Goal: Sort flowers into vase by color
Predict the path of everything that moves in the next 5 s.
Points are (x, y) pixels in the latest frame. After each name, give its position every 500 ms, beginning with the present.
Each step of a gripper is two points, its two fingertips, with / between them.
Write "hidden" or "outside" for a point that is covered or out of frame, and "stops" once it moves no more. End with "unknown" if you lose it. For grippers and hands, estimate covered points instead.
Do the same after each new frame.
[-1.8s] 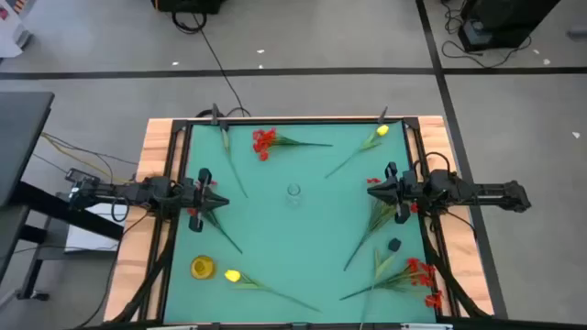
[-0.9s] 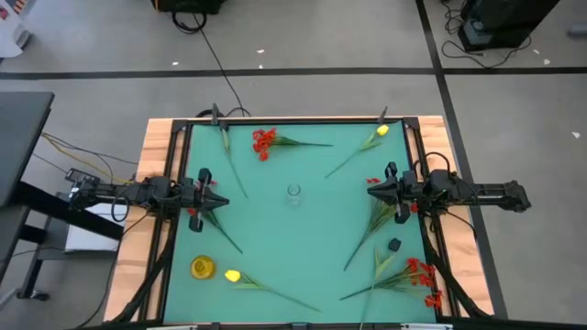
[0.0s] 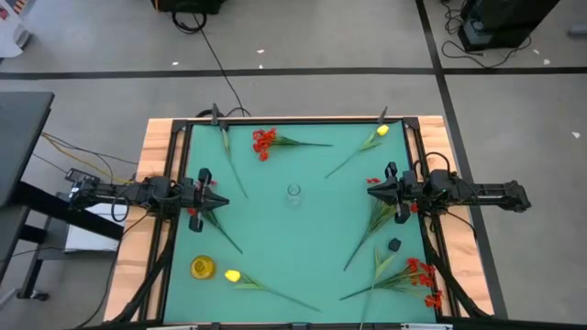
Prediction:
yellow tulip: (360, 149) (360, 149) (360, 149) (360, 149) (360, 149) (360, 149) (360, 149) (360, 149) (360, 150) (334, 129) (304, 132)
robot's left gripper: (229, 202)/(228, 204) (229, 198)/(229, 200) (229, 198)/(229, 200) (227, 185)/(227, 187) (222, 168)/(222, 169) (215, 156)/(215, 157) (222, 167)/(222, 168) (225, 171)/(225, 172) (222, 166)/(223, 166) stops
robot's right gripper: (368, 192)/(367, 189) (368, 192)/(367, 189) (368, 192)/(367, 189) (373, 165)/(373, 164) (364, 160)/(364, 160) (354, 145)/(354, 145) (344, 147)/(349, 148) (352, 147)/(361, 154) (358, 151)/(360, 152) (330, 132)/(330, 132) (301, 140)/(301, 139)

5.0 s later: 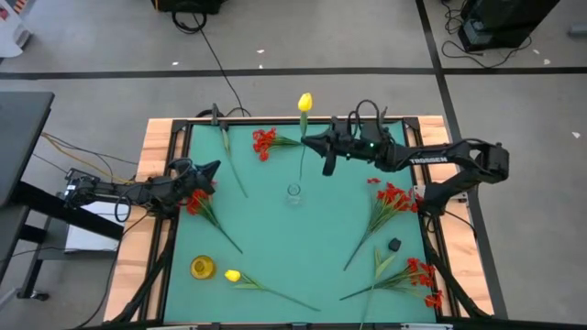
yellow tulip: (304, 132) (295, 150) (290, 157) stops
yellow tulip: (265, 289) (265, 289) (265, 289) (265, 289) (265, 289) (265, 289) (265, 289) (265, 289) (265, 289) (275, 281) (290, 269)
robot's left gripper: (220, 163)/(220, 163) (222, 165)/(223, 165) (215, 156)/(215, 156) (223, 149)/(223, 149) (239, 156)/(243, 163) (248, 179)/(249, 189) (260, 216)/(258, 225) (260, 259)/(259, 268) (252, 277)/(251, 286) (253, 277)/(252, 280) (263, 267)/(263, 267)
robot's right gripper: (301, 140)/(301, 139) (294, 156)/(294, 155) (287, 164)/(287, 164) (288, 167)/(288, 165) (291, 173)/(295, 163) (315, 170)/(324, 167) (316, 180)/(324, 178) (328, 212)/(336, 207) (334, 234)/(342, 227) (339, 244)/(345, 236) (331, 255)/(334, 245)

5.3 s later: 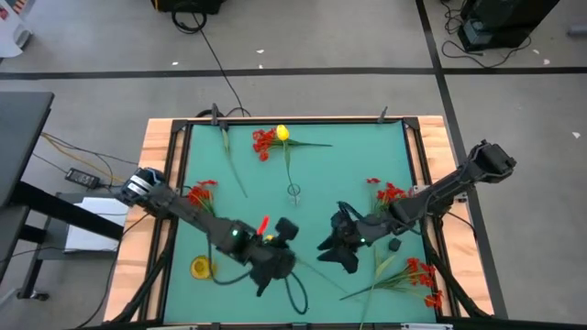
yellow tulip: (300, 261) (306, 253) (313, 246) (304, 207) (296, 174) (294, 154) (285, 168) (296, 167) (307, 167) stops
robot's left gripper: (292, 251)/(292, 252) (303, 236)/(302, 236) (300, 233)/(298, 235) (280, 196)/(282, 212) (252, 186)/(257, 197) (255, 198)/(260, 206) (251, 203)/(255, 211) (248, 199)/(253, 207) (243, 189)/(249, 196) (242, 179)/(249, 186) (237, 175)/(243, 182)
robot's right gripper: (317, 260)/(317, 250) (309, 260)/(309, 254) (306, 248)/(306, 248) (300, 211)/(300, 211) (290, 175)/(290, 174) (288, 153)/(288, 153) (279, 164)/(279, 163) (283, 177)/(288, 164) (306, 170)/(314, 159) (314, 161)/(323, 151) (336, 161)/(348, 156)

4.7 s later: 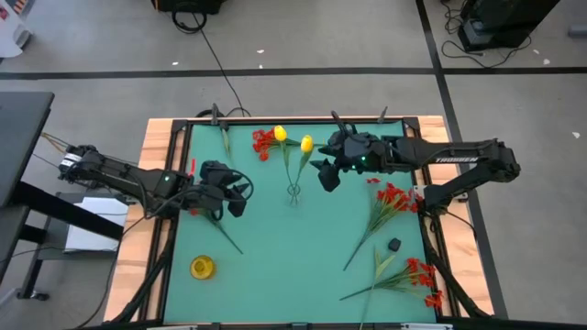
red flower bunch: (382, 215) (382, 215) (382, 215) (382, 215) (379, 214) (372, 196) (368, 174) (373, 142) (372, 119) (339, 139) (301, 151)
robot's left gripper: (242, 177)/(248, 184) (233, 169)/(240, 175) (231, 175)/(236, 183) (231, 168)/(235, 177) (229, 169)/(233, 178) (229, 169)/(233, 178) (234, 167)/(240, 173) (241, 162)/(247, 167) (237, 166)/(243, 171) (235, 166)/(241, 171) (228, 168)/(235, 172)
robot's right gripper: (312, 162)/(320, 150) (352, 178)/(366, 174) (370, 220)/(385, 221) (372, 224)/(386, 228) (371, 218)/(380, 222) (360, 214)/(361, 215) (367, 177)/(368, 177) (363, 154)/(364, 154) (361, 129)/(361, 128) (323, 152)/(324, 150) (300, 160)/(300, 159)

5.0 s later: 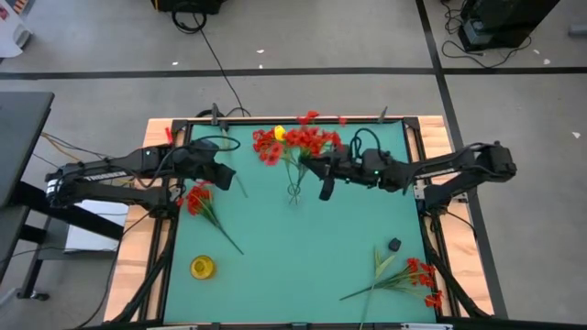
red flower bunch: (301, 151) (299, 161) (301, 164) (299, 160) (297, 156) stops
red flower bunch: (283, 143) (283, 143) (283, 143) (283, 143) (283, 143) (283, 143) (283, 143) (283, 143) (283, 143) (283, 143) (298, 144)
robot's left gripper: (228, 168)/(235, 172) (221, 171)/(228, 174) (220, 172)/(227, 174) (220, 173)/(228, 175) (220, 173)/(228, 175) (220, 173)/(227, 175) (215, 174)/(222, 180) (214, 172)/(221, 177) stops
robot's right gripper: (300, 160)/(300, 159) (296, 169)/(299, 161) (296, 172)/(299, 162) (302, 164)/(307, 150) (306, 156)/(311, 137) (314, 125)/(325, 107) (335, 98)/(350, 94) (321, 119)/(331, 112) (310, 148)/(315, 140) (308, 148)/(309, 141) (310, 147)/(310, 146)

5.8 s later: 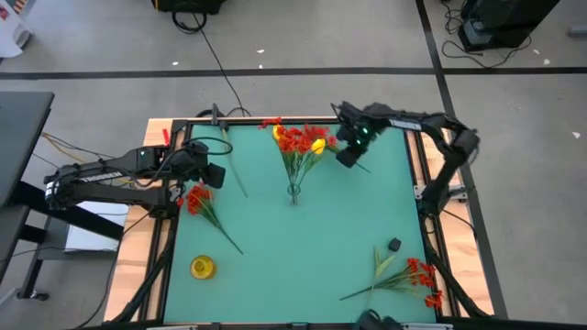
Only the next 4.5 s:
red flower bunch: (328, 146) (342, 159) (340, 159) (342, 149) (356, 109) (359, 100) (330, 136) (301, 172) (286, 170) (278, 169)
robot's left gripper: (213, 167)/(221, 170) (212, 166)/(221, 169) (218, 164)/(225, 167) (218, 166)/(226, 170) (219, 165)/(226, 169) (229, 157)/(235, 163) (232, 151)/(237, 158) (239, 151)/(243, 158) (238, 153)/(242, 161) (235, 156)/(239, 164)
robot's right gripper: (348, 162)/(348, 162) (356, 178)/(362, 172) (345, 172)/(352, 163) (346, 163)/(347, 162) (356, 124)/(356, 124) (357, 118)/(357, 118) (338, 151)/(338, 151) (300, 185)/(300, 184) (283, 174)/(283, 174) (281, 179)/(282, 176)

